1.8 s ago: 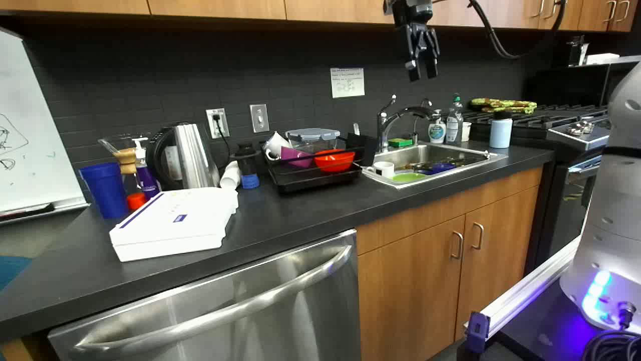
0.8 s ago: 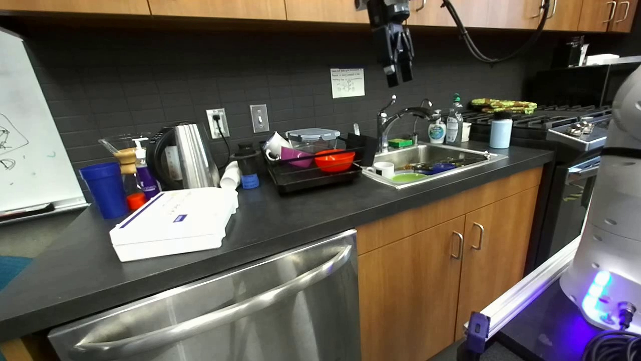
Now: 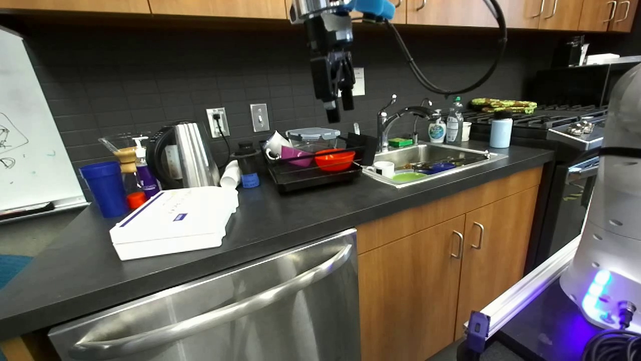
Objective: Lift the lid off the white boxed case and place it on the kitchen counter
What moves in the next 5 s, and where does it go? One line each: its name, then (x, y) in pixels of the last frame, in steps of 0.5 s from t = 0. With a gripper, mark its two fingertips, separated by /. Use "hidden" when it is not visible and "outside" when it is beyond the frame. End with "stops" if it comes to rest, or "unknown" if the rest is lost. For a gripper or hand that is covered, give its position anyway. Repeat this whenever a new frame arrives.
gripper: (349, 112)/(337, 123) (328, 142)/(311, 160) (288, 159)/(260, 181) (258, 135)/(217, 143) (255, 149)/(211, 154) (248, 159)/(204, 163) (247, 177)/(204, 180) (247, 188)/(204, 193) (247, 185)/(206, 188) (247, 193)/(207, 196) (244, 189)/(205, 191)

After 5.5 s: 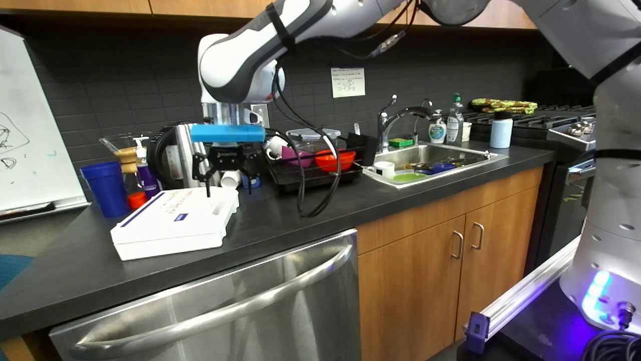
white plastic case base: (177, 227) (177, 227) (177, 227) (177, 227) (177, 227) (177, 227) (180, 227) (187, 226) (192, 225) stops
gripper: (248, 193)/(211, 196) (253, 196)/(216, 200) (258, 198)/(223, 203) (258, 198)/(223, 204) (255, 202)/(223, 208) (253, 205)/(222, 210) (252, 207)/(222, 212) (242, 210)/(233, 212) stops

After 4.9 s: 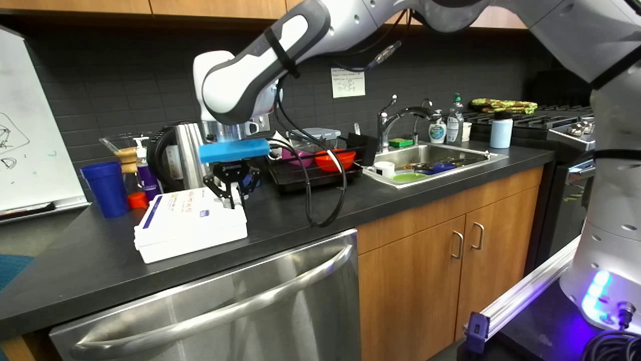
white case lid with blue stripe: (190, 214) (187, 208) (186, 189) (195, 164) (242, 147) (280, 152) (295, 157) (297, 162) (300, 167) (300, 179) (299, 189)
gripper: (243, 208)/(235, 210) (241, 204)/(232, 205) (232, 184)/(224, 185) (243, 163)/(235, 164) (283, 142)/(277, 143) (322, 146)/(315, 148) (332, 151)/(326, 153) (340, 160)/(334, 161) (337, 156)/(331, 156) (341, 155)/(326, 157) (347, 151)/(320, 155)

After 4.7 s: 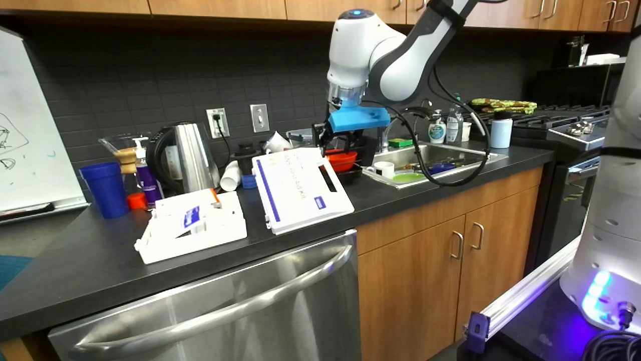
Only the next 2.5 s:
gripper: (344, 153)/(323, 156) (348, 151)/(320, 155) (354, 127)/(324, 129) (411, 97)/(385, 105) (427, 92)/(408, 101) (427, 93)/(408, 101)

